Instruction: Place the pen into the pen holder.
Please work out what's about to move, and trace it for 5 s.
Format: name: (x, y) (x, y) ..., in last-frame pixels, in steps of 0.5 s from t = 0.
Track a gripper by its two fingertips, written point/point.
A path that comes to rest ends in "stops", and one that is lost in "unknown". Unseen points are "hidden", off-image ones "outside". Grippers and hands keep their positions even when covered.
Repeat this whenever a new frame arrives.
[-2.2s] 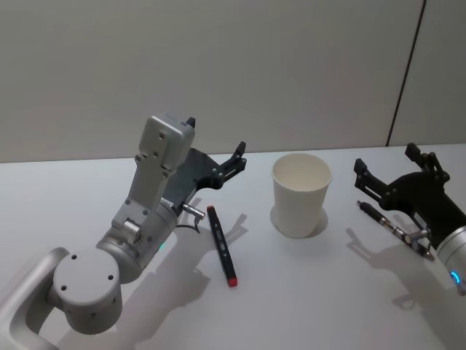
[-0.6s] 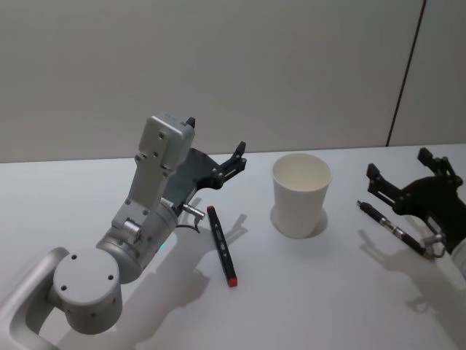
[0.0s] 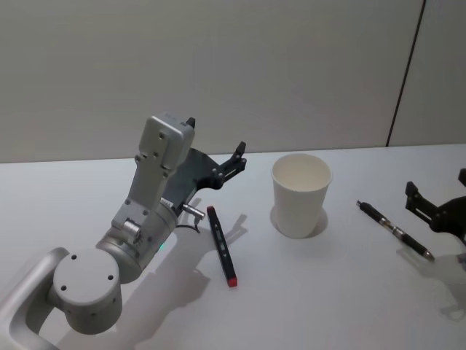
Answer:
right gripper: (409, 183)/(463, 170) (413, 194)/(465, 180) (403, 211)/(455, 197) (391, 227)/(442, 213) (380, 230)/(429, 216) (375, 228)/(424, 214) (377, 226)/(425, 214) (379, 224)/(425, 215) (380, 224)/(423, 216) (381, 224)/(419, 216) (382, 224)/(413, 217)

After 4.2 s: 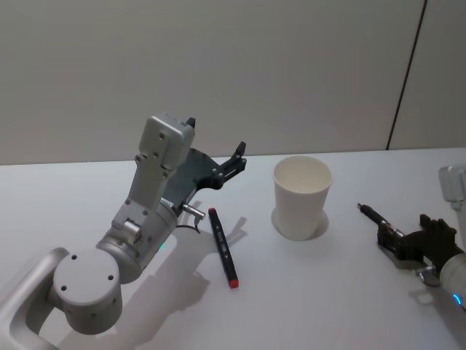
black pen with silver band: (397, 233) (397, 232) (397, 232) (397, 232) (397, 232) (398, 232) (398, 229) (399, 218) (402, 191) (395, 146) (363, 124)
right gripper: (381, 224)/(422, 216) (381, 224)/(417, 216) (382, 224)/(411, 217) (383, 224)/(406, 217) (385, 222)/(404, 218) (388, 222)/(403, 218) (391, 219)/(403, 217) (393, 209)/(405, 208) (397, 185)/(408, 183) (390, 143)/(402, 140) (359, 123)/(371, 119)

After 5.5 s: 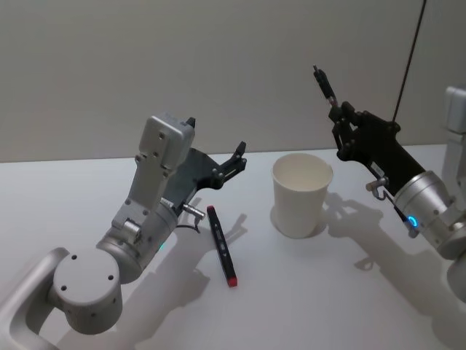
black pen with silver band: (336, 108) (317, 106) (298, 112) (291, 123) (289, 130) (297, 159) (307, 184) stops
right gripper: (333, 109)/(345, 104) (315, 109)/(326, 102) (295, 114)/(307, 108) (288, 125)/(298, 118) (286, 131)/(296, 124) (281, 136)/(298, 124) (272, 143)/(307, 119) (280, 138)/(323, 112) (319, 125)/(366, 105) (338, 128)/(387, 111) (351, 144)/(402, 129)

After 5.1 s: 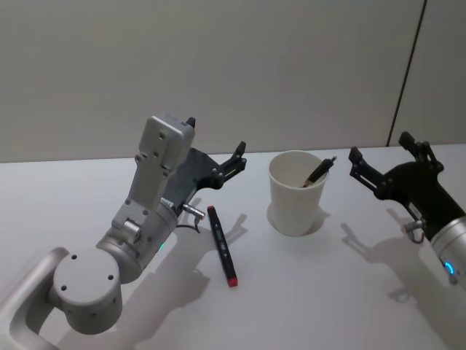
left gripper: (191, 120)/(242, 144) (191, 120)/(242, 144) (191, 124)/(242, 148) (192, 138)/(242, 162) (192, 165)/(242, 188) (195, 193)/(245, 215) (206, 213)/(255, 233) (211, 224)/(259, 242) (208, 232)/(256, 249) (204, 237)/(250, 252) (205, 237)/(243, 249)
right gripper: (353, 149)/(405, 133) (357, 158)/(409, 143) stops

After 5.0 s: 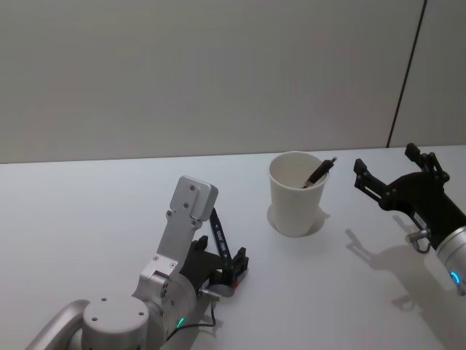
black marker with red ends: (222, 246) (222, 246) (220, 247) (221, 244) (213, 227) (205, 210) (198, 189) (195, 147) (230, 139) (265, 131) (294, 136)
left gripper: (205, 237)/(243, 249) (208, 238)/(241, 248) (208, 238)/(237, 247) (213, 241)/(226, 246) (204, 226)/(217, 230) (196, 210)/(209, 214) (188, 190)/(202, 195) (183, 153)/(197, 159) (215, 145)/(229, 154) (247, 136)/(261, 148) (273, 142)/(287, 156)

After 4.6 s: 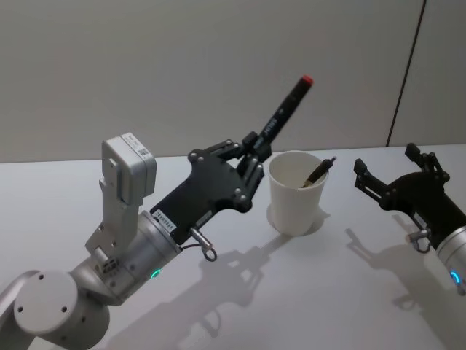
black marker with red ends: (272, 130) (299, 138) (327, 146) (336, 148) stops
left gripper: (253, 134)/(267, 147) (278, 144)/(291, 158) (302, 153)/(316, 169) (311, 157)/(323, 173) stops
right gripper: (358, 160)/(410, 145) (358, 160)/(410, 145) (358, 160)/(410, 145) (357, 160)/(407, 144) (361, 165)/(406, 149) (370, 171)/(408, 157) (372, 166)/(401, 157) (365, 157)/(388, 154) (354, 147)/(373, 149) (342, 137)/(358, 145) (327, 136)/(344, 145)

